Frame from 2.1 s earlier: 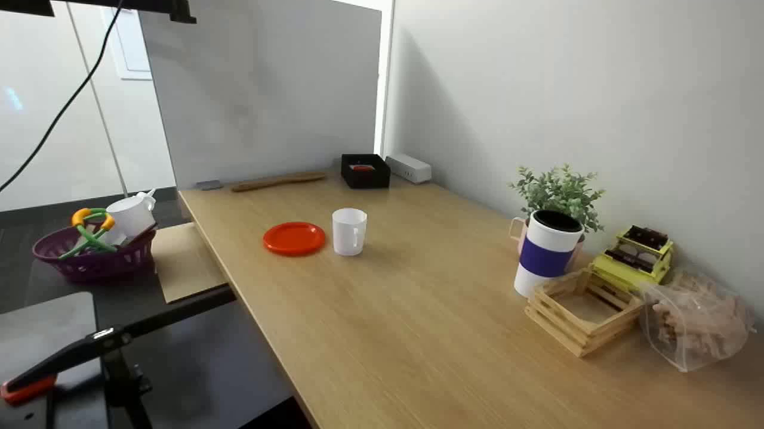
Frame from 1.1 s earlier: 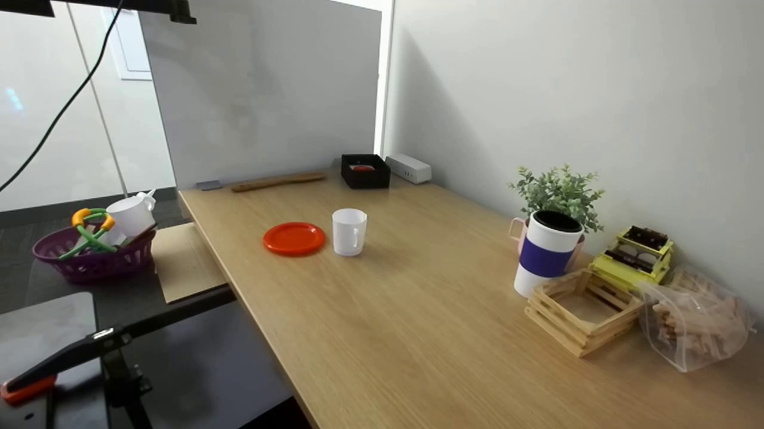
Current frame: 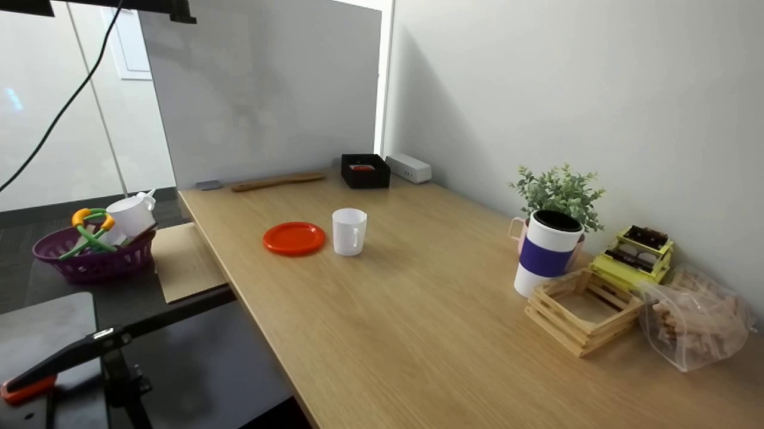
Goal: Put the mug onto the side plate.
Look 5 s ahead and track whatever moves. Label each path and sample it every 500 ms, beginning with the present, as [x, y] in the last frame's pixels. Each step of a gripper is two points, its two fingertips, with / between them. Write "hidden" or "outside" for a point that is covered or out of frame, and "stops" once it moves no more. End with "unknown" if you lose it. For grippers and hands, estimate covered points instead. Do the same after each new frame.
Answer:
gripper: outside [360, 24]/outside [357, 38]/[298, 10] [418, 57]/[357, 47] [420, 96]/[370, 87] [419, 127]/[372, 115] [415, 137]/[370, 125] [401, 159]/[359, 147] [400, 175]/[361, 161] [399, 179]/[361, 165] [392, 206]/[355, 190]

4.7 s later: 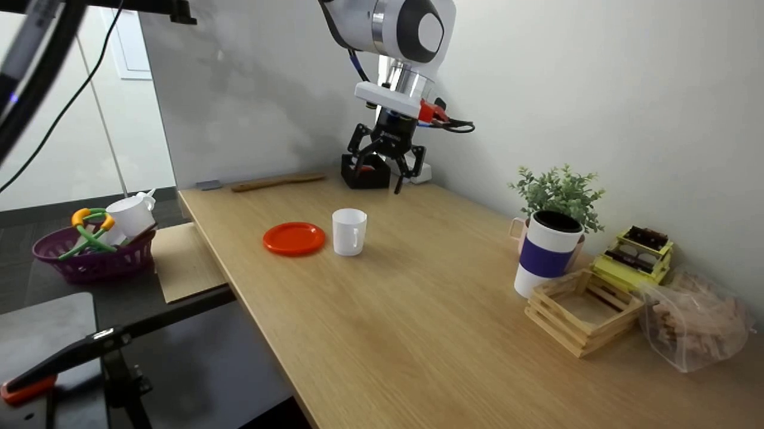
white mug: [349, 231] [349, 231] [349, 231] [349, 231] [349, 231] [354, 230] [351, 225] [343, 218] [329, 207] [296, 202] [293, 208]
gripper: [396, 192]/[358, 177] [390, 217]/[353, 200] [388, 228]/[353, 211] [387, 230]/[352, 213] [378, 239]/[355, 227] [370, 233]/[365, 231] [367, 228]/[366, 228] [357, 221]/[356, 220] [343, 207]/[342, 206] [306, 204]/[305, 204] [305, 206]/[305, 205]

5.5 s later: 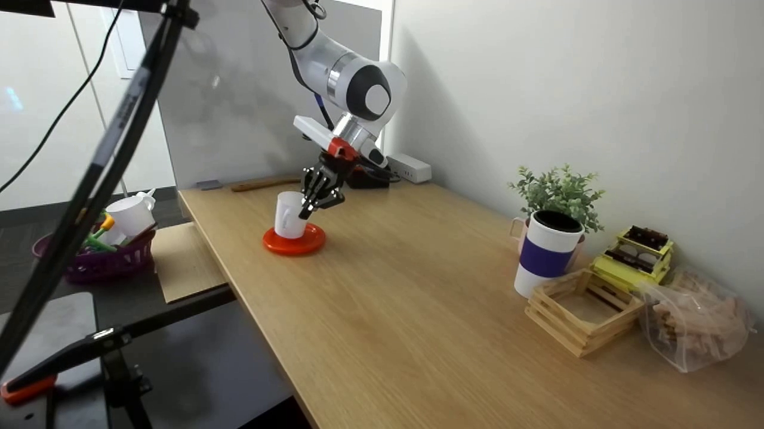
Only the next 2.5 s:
gripper: [303, 218]/[302, 217] [308, 221]/[302, 215] [312, 219]/[300, 203] [306, 209]/[296, 191] [295, 198]/[287, 181] [278, 187]/[273, 169]

